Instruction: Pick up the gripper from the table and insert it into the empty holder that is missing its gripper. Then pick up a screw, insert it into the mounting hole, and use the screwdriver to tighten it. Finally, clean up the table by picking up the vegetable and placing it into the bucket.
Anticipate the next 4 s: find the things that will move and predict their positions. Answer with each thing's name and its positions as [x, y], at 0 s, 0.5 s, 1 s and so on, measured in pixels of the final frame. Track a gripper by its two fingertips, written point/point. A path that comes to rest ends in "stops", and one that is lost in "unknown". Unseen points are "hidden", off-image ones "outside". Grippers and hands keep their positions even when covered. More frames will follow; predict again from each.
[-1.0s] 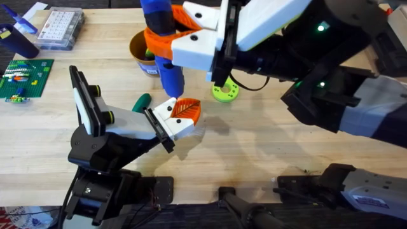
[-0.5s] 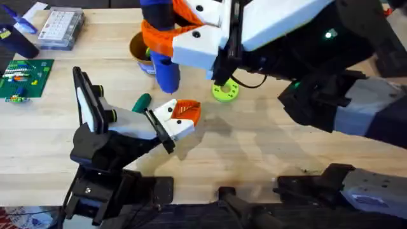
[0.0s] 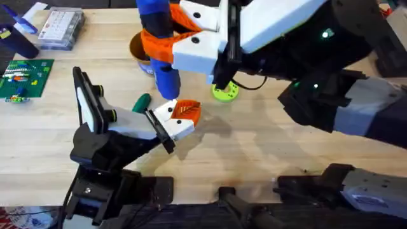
right gripper: [142, 34]/[153, 10] [134, 14]/[146, 0] [131, 4]/[144, 0] [134, 6]/[146, 0] [140, 27]/[152, 10] [140, 36]/[151, 15] [137, 39]/[148, 18] stops

